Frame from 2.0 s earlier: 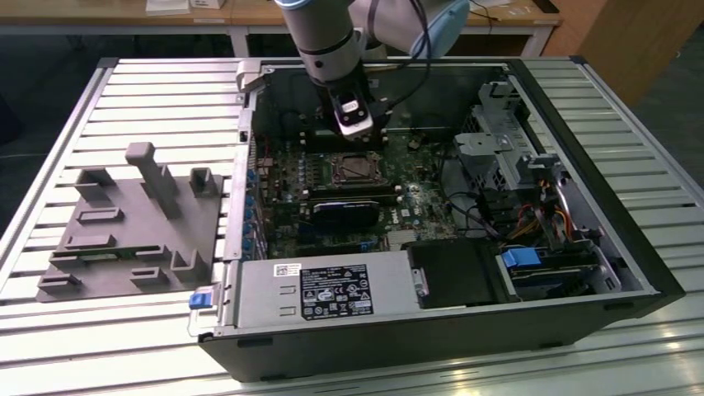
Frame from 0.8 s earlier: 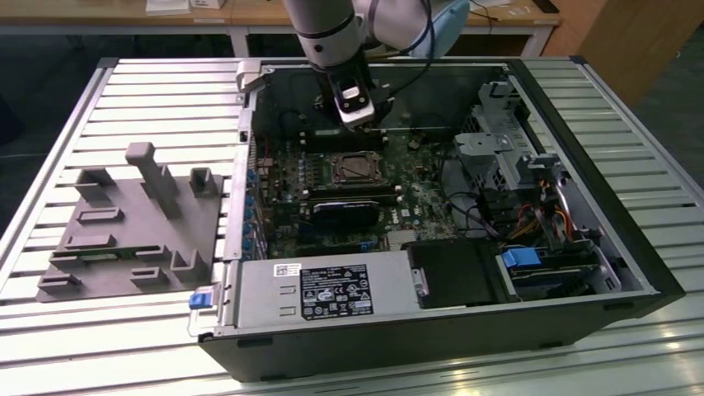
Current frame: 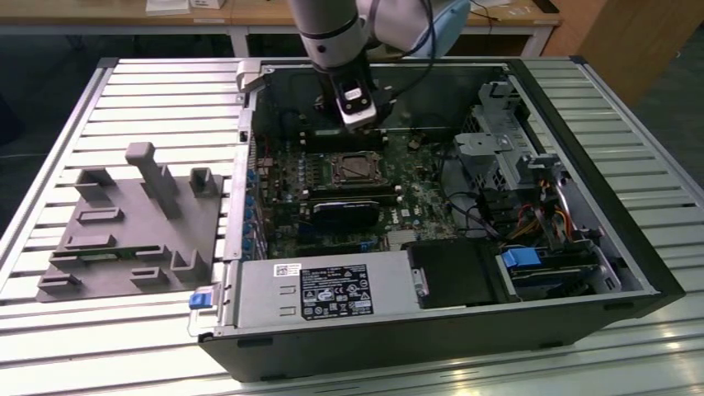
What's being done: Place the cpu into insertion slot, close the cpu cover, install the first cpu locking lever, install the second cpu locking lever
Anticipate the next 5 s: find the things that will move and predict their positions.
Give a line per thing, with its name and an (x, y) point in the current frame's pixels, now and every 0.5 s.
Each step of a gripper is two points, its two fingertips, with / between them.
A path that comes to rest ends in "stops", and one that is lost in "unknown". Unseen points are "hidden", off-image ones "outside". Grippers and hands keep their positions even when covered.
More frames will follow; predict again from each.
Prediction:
gripper: (363, 145)/(362, 145) (358, 148)/(358, 148) (356, 151)/(355, 151) (354, 154)/(354, 154) (354, 158)/(354, 158) (356, 161)/(356, 161) (361, 164)/(361, 164) stops

